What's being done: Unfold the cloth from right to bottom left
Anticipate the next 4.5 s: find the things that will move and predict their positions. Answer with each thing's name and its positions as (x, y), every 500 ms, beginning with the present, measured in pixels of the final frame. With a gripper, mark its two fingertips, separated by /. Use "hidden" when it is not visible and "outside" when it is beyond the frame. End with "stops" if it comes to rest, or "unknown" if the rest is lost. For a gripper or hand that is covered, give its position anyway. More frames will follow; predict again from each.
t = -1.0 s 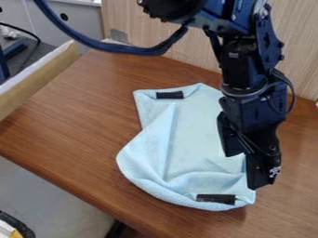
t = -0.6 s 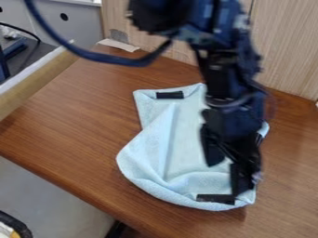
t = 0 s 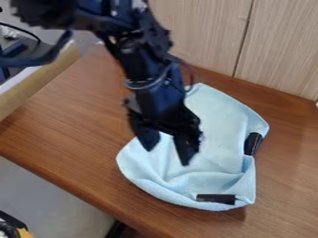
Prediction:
light blue cloth with black tape: (195, 149) (195, 149) (195, 149) (195, 149) (189, 148) (182, 146) (176, 145) (159, 155) (154, 162) (153, 165)
black robot gripper: (149, 151)/(185, 165) (118, 151)/(158, 156) (101, 163)/(139, 164) (107, 165)/(138, 166) (104, 158)/(128, 160) (96, 152)/(113, 154) (87, 146)/(97, 148) (73, 172)/(81, 174) (65, 191)/(86, 191) (58, 193)/(94, 192)

